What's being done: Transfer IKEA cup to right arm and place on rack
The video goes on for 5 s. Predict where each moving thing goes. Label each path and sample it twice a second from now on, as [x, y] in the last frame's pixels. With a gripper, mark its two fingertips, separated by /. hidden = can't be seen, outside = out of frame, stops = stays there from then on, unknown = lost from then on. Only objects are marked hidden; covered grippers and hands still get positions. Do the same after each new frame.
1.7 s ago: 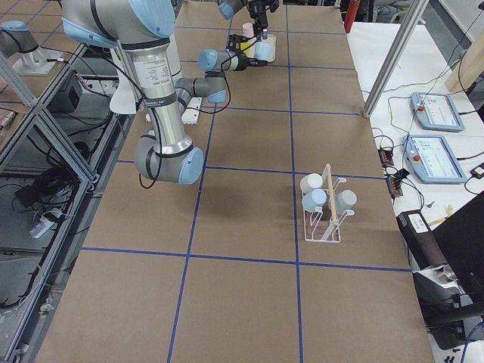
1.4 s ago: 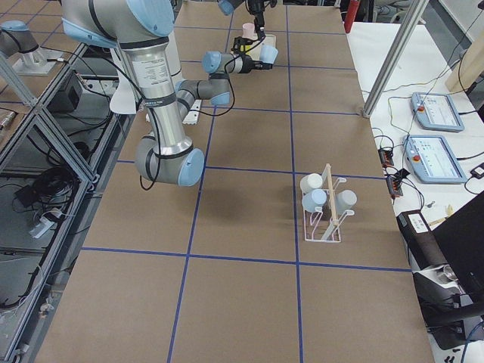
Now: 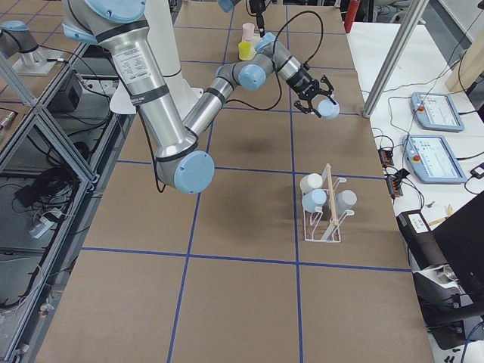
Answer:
light blue cup: [328, 110] [338, 129] [348, 148] [350, 163] [348, 168] [346, 173] [344, 177] [342, 181] [340, 184] stops
robot's left gripper: [264, 37]/[263, 37] [264, 37]/[263, 37] [264, 37]/[263, 36] [264, 36]/[263, 35] [263, 36]/[263, 35] [263, 36]/[263, 35] [263, 36]/[263, 36] [263, 36]/[262, 36] [263, 33]/[261, 33] [266, 16]/[262, 20] [266, 6]/[260, 12]
robot's right gripper: [322, 116]/[335, 105] [339, 134]/[353, 122] [345, 152]/[359, 141] [347, 168]/[360, 157] [343, 178]/[356, 168] [343, 179]/[355, 169] [342, 180]/[356, 169] [341, 178]/[359, 163] [338, 159]/[358, 142] [315, 138]/[334, 128] [291, 107]/[305, 107]

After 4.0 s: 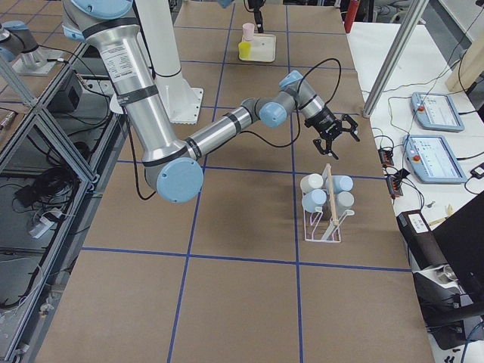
robot's left gripper: [263, 32]/[261, 32] [267, 16]/[262, 20] [265, 6]/[260, 12] [259, 8]/[254, 14] [258, 9]/[253, 15] [256, 14]/[251, 20] [255, 21]/[251, 25] [253, 24]/[252, 25] [253, 24]/[252, 25] [253, 25]/[252, 25] [254, 20]/[253, 20]
robot's right gripper: [338, 159]/[357, 142] [314, 138]/[334, 127] [290, 106]/[305, 107] [278, 86]/[290, 92] stops

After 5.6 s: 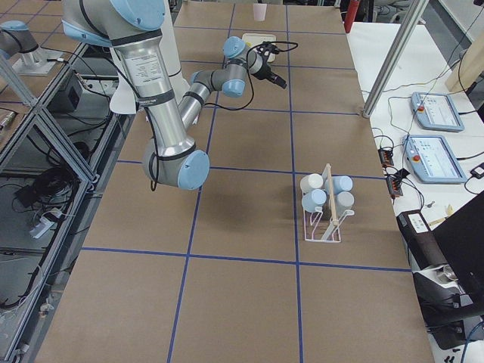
pink cup: [259, 12] [267, 6] [267, 14] [266, 24] [268, 36] [268, 38] [268, 40] [268, 41] [267, 42] stops
robot's left gripper: [262, 5]/[262, 5] outside [264, 8]/[264, 8] [264, 24]/[264, 24] [266, 33]/[266, 32] [265, 36]/[265, 36] [266, 38]/[266, 38] [265, 41]/[265, 41] [264, 41]/[265, 41] [264, 41]/[265, 41] [261, 41]/[266, 37]
robot's right gripper: [272, 80]/[285, 87] [267, 74]/[281, 79] [265, 63]/[280, 68] [264, 58]/[279, 61] [261, 57]/[276, 59] [260, 55]/[275, 57] [259, 54]/[275, 55] [258, 53]/[274, 54] [258, 52]/[274, 54] [262, 51]/[274, 52] [263, 51]/[274, 52]

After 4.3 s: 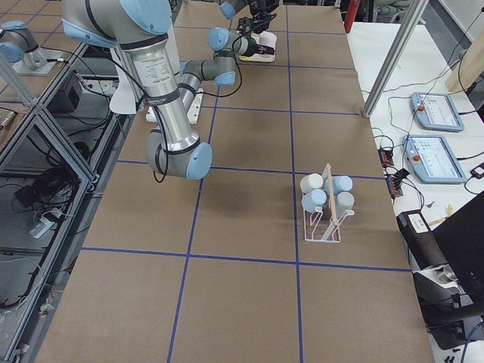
pink cup: [267, 43] [269, 44] [271, 46] [274, 48] [285, 57] [295, 77] [304, 111] [312, 143] [314, 166] [316, 188] [318, 205]
robot's left gripper: [264, 41]/[265, 41] [263, 41]/[265, 40] [260, 38]/[267, 31] [262, 29]/[266, 24] stops
robot's right gripper: [259, 51]/[274, 52] [263, 51]/[274, 52] [264, 52]/[275, 53] [269, 56]/[281, 57] [280, 63]/[291, 62] [289, 85]/[302, 79] [296, 122]/[311, 112] [312, 158]/[328, 145] [317, 191]/[332, 178] [317, 211]/[331, 198] [319, 213]/[331, 200]

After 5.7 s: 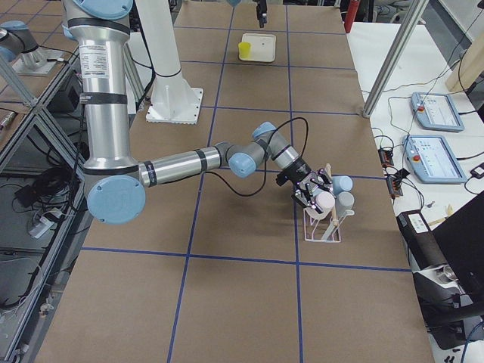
pink cup: [321, 205] [320, 207] [320, 208] [319, 209] [319, 209] [319, 209] [320, 208] [315, 215] stops
robot's left gripper: [263, 27]/[265, 23] [263, 27]/[265, 23] [263, 27]/[265, 23] [263, 27]/[265, 23] [263, 27]/[265, 23] [263, 27]/[265, 23] [263, 27]/[265, 23] [263, 27]/[265, 23] [262, 26]/[264, 22] [263, 19]/[261, 18] [269, 9]/[264, 12]
robot's right gripper: [323, 212]/[335, 200] [323, 214]/[334, 202] [322, 215]/[333, 203] [322, 216]/[333, 204] [322, 216]/[333, 204] [322, 214]/[333, 203] [323, 214]/[334, 202] [321, 211]/[336, 195] [324, 192]/[339, 174] [309, 171]/[328, 155] [288, 149]/[307, 148]

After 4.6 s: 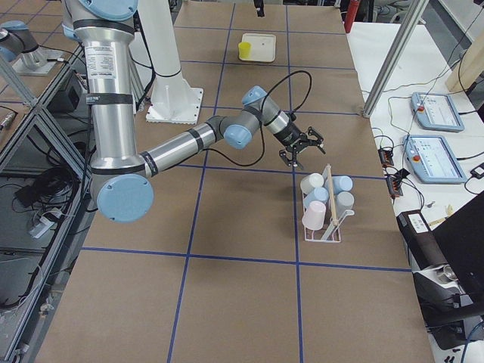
yellow cup: [244, 50] [244, 50] [244, 50] [244, 50] [244, 50] [244, 50] [248, 46] [253, 41] [260, 38] [270, 37] [276, 38]
robot's left gripper: [263, 17]/[261, 16] [269, 10]/[264, 12] [263, 21]/[259, 25] [254, 32]/[250, 37] [248, 38]/[245, 45] [247, 44]/[246, 45] [246, 44]/[246, 44] [254, 33]/[254, 33] [262, 34]/[262, 34] [269, 35]/[269, 34] [273, 35]/[273, 35]
robot's right gripper: [305, 168]/[324, 154] [287, 145]/[305, 146] [281, 126]/[295, 136] [281, 124]/[294, 135] [280, 124]/[293, 135] [280, 124]/[293, 135] [279, 124]/[292, 135] [280, 121]/[293, 131] [280, 107]/[295, 118] [278, 93]/[292, 102] [268, 73]/[282, 79]

